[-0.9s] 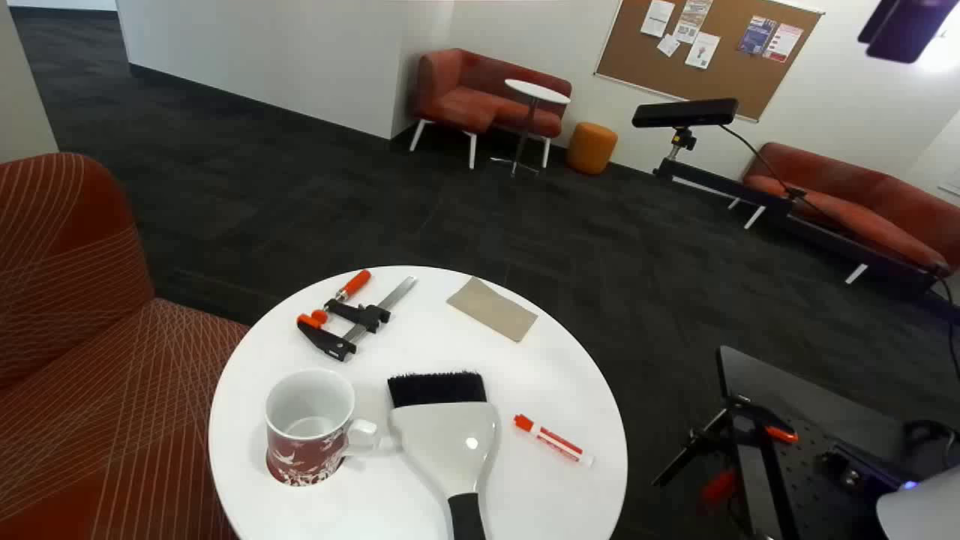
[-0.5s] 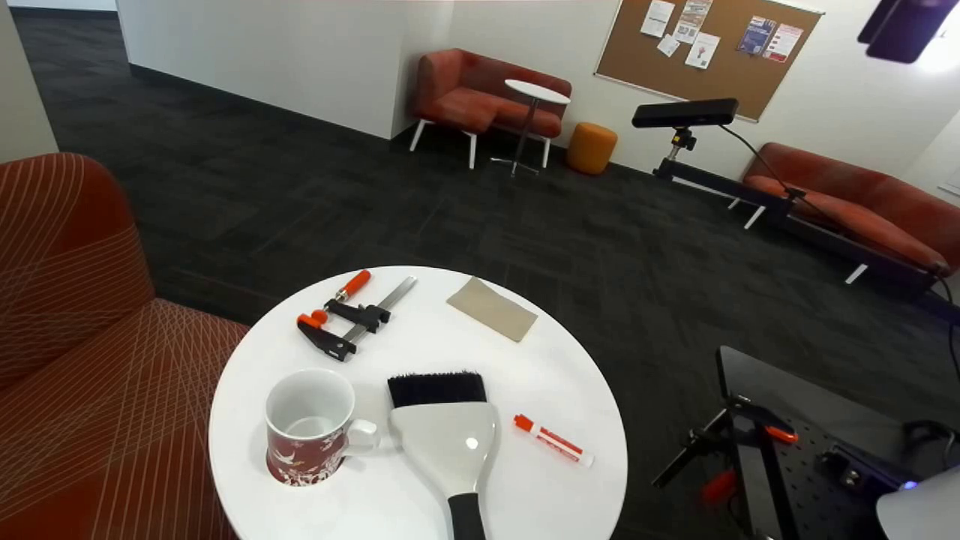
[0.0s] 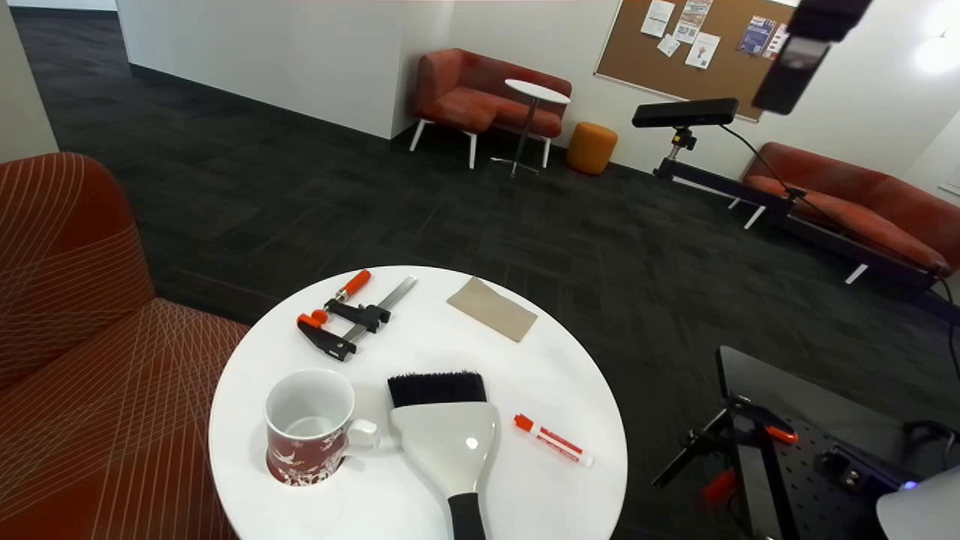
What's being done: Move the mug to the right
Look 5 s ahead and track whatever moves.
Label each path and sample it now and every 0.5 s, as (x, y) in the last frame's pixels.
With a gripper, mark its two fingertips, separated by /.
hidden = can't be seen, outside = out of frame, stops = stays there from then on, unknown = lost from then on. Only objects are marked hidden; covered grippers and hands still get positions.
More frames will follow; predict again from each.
gripper: (772, 87)/(769, 105) (592, 181)/(564, 206) (505, 258)/(475, 296) (444, 286)/(406, 330) (446, 289)/(408, 333) (417, 299)/(376, 340) (394, 321)/(351, 361) (365, 341)/(319, 386) (356, 354)/(312, 402) (346, 375)/(320, 405) (339, 396)/(335, 401)

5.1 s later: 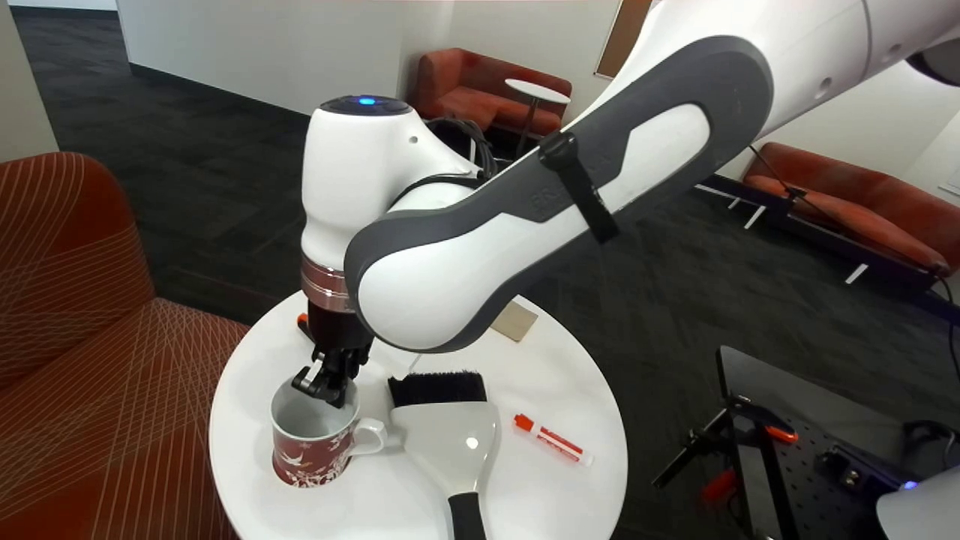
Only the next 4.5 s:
red and white patterned mug: (319, 429) (311, 394) (342, 299) (381, 300) (420, 301) (450, 304) (445, 314) (440, 324) stops
gripper: (340, 396)/(335, 401) (334, 366)/(329, 371) (371, 285)/(366, 287) (447, 268)/(442, 269) (475, 281)/(470, 281) (478, 299)/(473, 300) (473, 314)/(468, 314) (470, 316)/(460, 317) (476, 300)/(437, 303) (483, 269)/(431, 271)

